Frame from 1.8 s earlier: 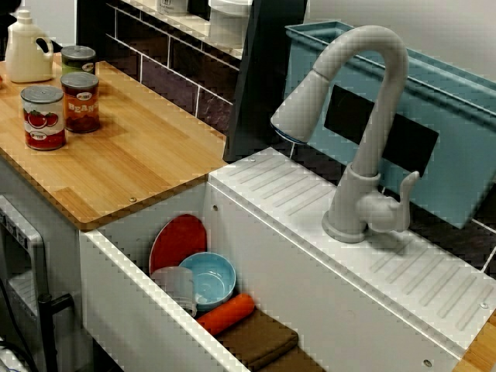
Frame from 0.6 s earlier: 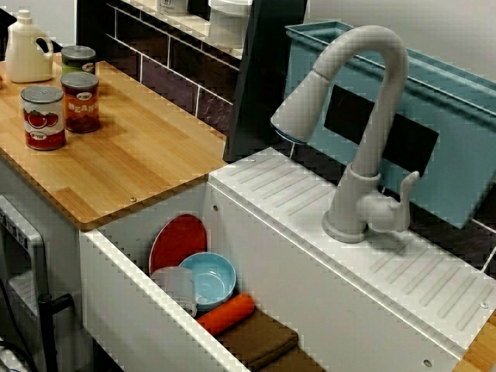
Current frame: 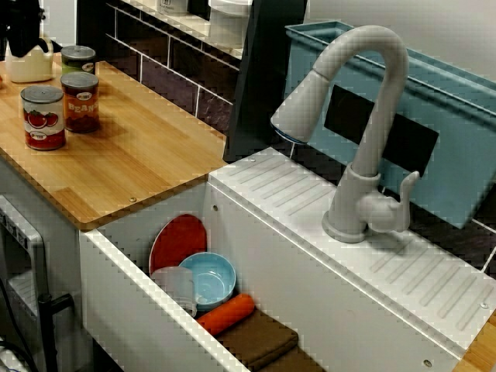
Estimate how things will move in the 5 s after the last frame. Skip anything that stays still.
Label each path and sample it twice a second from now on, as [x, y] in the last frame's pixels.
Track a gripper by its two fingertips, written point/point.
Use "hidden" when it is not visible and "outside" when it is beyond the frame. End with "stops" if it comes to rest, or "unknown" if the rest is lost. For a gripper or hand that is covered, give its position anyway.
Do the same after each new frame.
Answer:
red and white tomato can: [43, 118] [43, 118] [43, 118] [43, 118] [43, 118] [43, 118] [55, 122] [61, 125] stops
black robot gripper: [0, 50]/[20, 56] [0, 57]/[20, 63] [0, 59]/[14, 66] [0, 63]/[9, 69] [0, 71]/[7, 79] [0, 81]/[8, 90] [4, 87]/[27, 95] [3, 81]/[28, 88] [0, 68]/[16, 76] [0, 67]/[20, 83] [0, 72]/[28, 97]

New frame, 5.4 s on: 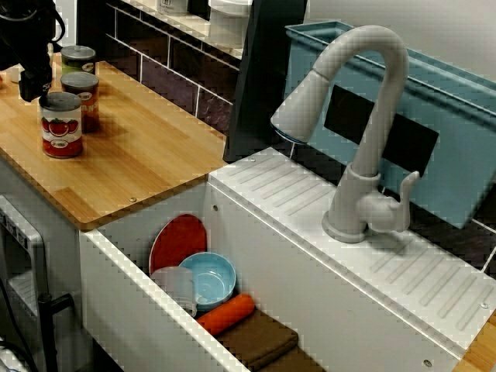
red and white tomato can: [61, 125] [61, 125] [61, 125] [61, 125] [61, 125] [61, 125] [61, 125] [60, 124] [57, 122] [66, 129] [75, 135]
black robot gripper: [0, 73]/[30, 100] [0, 68]/[29, 94] [0, 64]/[27, 88] [0, 69]/[23, 93] [0, 65]/[27, 82] [0, 50]/[26, 55] [1, 61]/[27, 68] [5, 70]/[32, 81] [11, 77]/[40, 95] [8, 77]/[37, 94] [6, 77]/[34, 93]

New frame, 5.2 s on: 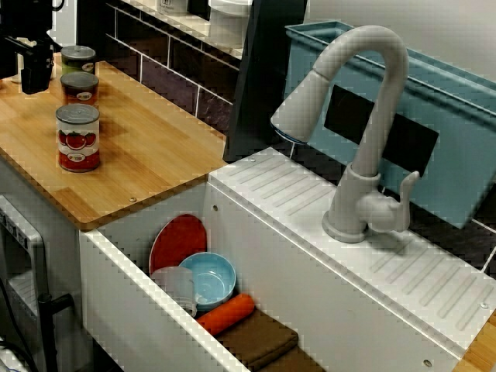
red and white tomato can: [78, 138] [95, 147] [111, 155] [127, 166] [144, 186] [162, 279] [166, 298] stops
clear plastic cup: [174, 293] [174, 293] [174, 293] [174, 293] [174, 293] [195, 281] [199, 279] stops
black robot gripper: [5, 77]/[33, 93] [28, 98]/[57, 112] [52, 118]/[81, 132] [74, 135]/[103, 149] [85, 143]/[115, 156] [81, 141]/[113, 154] [65, 115]/[98, 129] [39, 75]/[72, 87] [33, 50]/[69, 60] [36, 52]/[72, 62] [42, 61]/[80, 70]

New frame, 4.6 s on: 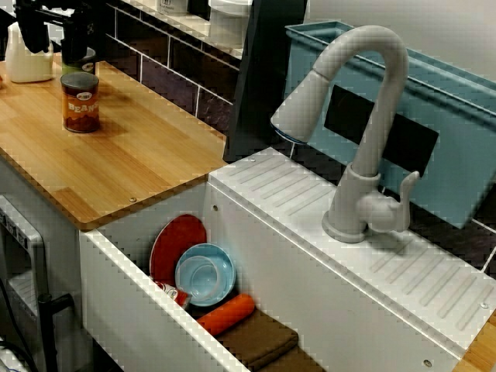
black robot gripper: [37, 52]/[73, 62] [43, 63]/[81, 71] [51, 71]/[89, 77] [52, 67]/[91, 73] [54, 64]/[92, 70] [54, 63]/[94, 68] [54, 63]/[95, 65] [55, 65]/[97, 65] [53, 70]/[96, 68] [49, 66]/[93, 64] [47, 69]/[90, 64]

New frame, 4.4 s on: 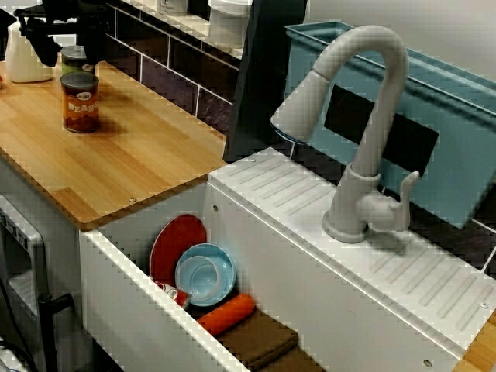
orange beans can: [81, 102] [81, 102] [81, 102] [81, 102] [81, 102] [81, 102] [80, 103] [80, 106] [80, 116] [80, 129] [80, 142]
black robot gripper: [50, 66]/[93, 64] [48, 69]/[91, 64] [46, 72]/[88, 64] [45, 75]/[88, 65] [46, 79]/[88, 69] [47, 83]/[88, 72] [48, 87]/[89, 75] [50, 93]/[92, 80] [50, 103]/[95, 90] [50, 116]/[97, 102] [50, 128]/[100, 114]

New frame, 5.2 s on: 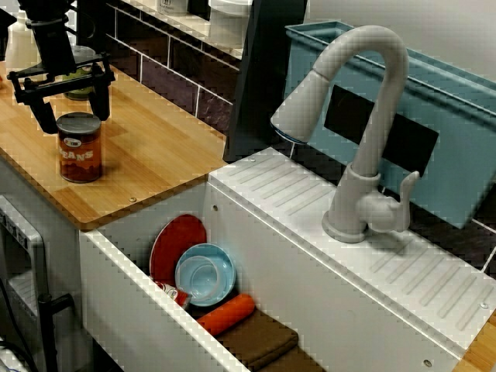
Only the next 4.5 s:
orange beans can: [80, 147] [81, 150] [83, 152] [88, 156] [112, 164] [164, 215] [223, 277] [253, 302] stops
clear plastic cup: [199, 279] [199, 279] [199, 279] [199, 279] [199, 279] [201, 280] [207, 281] [215, 279] stops
black robot gripper: [50, 133]/[102, 119] [52, 136]/[103, 123] [53, 140]/[104, 126] [59, 146]/[110, 132] [80, 164]/[132, 148] [91, 175]/[143, 160] [92, 181]/[144, 167] [86, 177]/[139, 165] [73, 151]/[126, 141] [60, 121]/[112, 113]

